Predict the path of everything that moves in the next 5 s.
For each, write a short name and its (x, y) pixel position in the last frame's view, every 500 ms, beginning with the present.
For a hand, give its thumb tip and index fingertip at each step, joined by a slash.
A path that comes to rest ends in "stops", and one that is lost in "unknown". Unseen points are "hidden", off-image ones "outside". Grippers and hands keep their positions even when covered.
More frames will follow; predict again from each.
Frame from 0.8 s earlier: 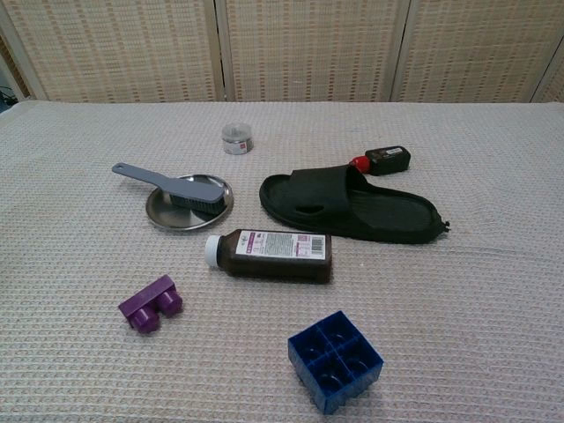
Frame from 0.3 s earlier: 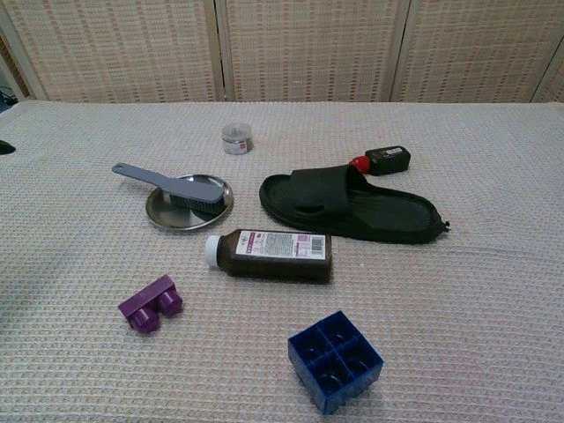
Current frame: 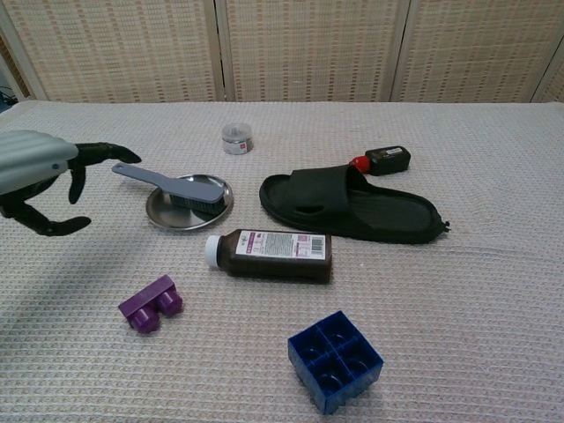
grey shoe brush: (179, 189) (179, 189) (178, 189) (175, 188) (182, 180) (218, 166) (260, 166) (289, 177) (286, 177) (308, 180) (295, 179)
left robot hand: (91, 220)/(140, 160) (146, 211)/(186, 166) (178, 207)/(208, 176) (177, 205)/(200, 181) (183, 197)/(206, 172) (217, 182)/(242, 154) (258, 183)/(282, 153) (279, 190)/(308, 164) (275, 192)/(304, 166) (295, 192)/(326, 168) (283, 196)/(314, 167)
right robot hand: outside outside outside outside outside (515, 242)/(442, 191) (471, 255)/(404, 214) (465, 267)/(398, 226) (468, 266)/(399, 226) (471, 265)/(401, 226) (470, 258)/(400, 219)

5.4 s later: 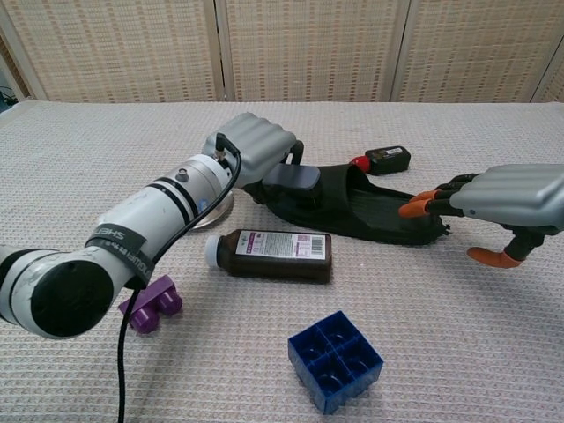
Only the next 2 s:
grey shoe brush: (275, 177) (213, 184) (183, 186) (177, 188) (177, 189)
left robot hand: (266, 199)/(295, 164) (209, 202)/(235, 173) (183, 207)/(209, 176) (188, 205)/(215, 174) (136, 200)/(168, 140)
right robot hand: (468, 252)/(398, 211) (480, 224)/(404, 164) (482, 220)/(404, 158) (486, 218)/(408, 154) outside

